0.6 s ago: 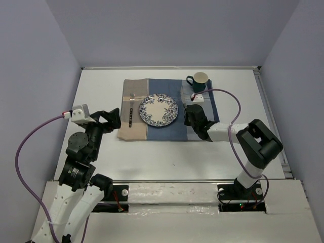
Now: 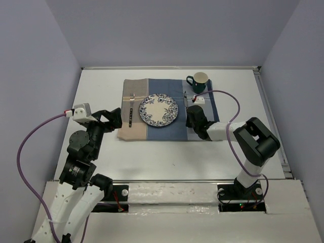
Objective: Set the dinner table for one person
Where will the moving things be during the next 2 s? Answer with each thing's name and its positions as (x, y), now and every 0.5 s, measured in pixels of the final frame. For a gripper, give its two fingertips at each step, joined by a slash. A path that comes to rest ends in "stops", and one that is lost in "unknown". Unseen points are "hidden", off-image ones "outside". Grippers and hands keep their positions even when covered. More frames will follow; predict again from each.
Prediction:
robot's left gripper: (102, 110)/(119, 108) (102, 110)/(120, 108) (102, 110)/(119, 108) (103, 108)/(121, 108) (107, 106)/(125, 108)
robot's right gripper: (189, 118)/(190, 118) (189, 119)/(190, 119) (185, 115)/(196, 116) (195, 101)/(211, 101) (217, 115)/(233, 116)

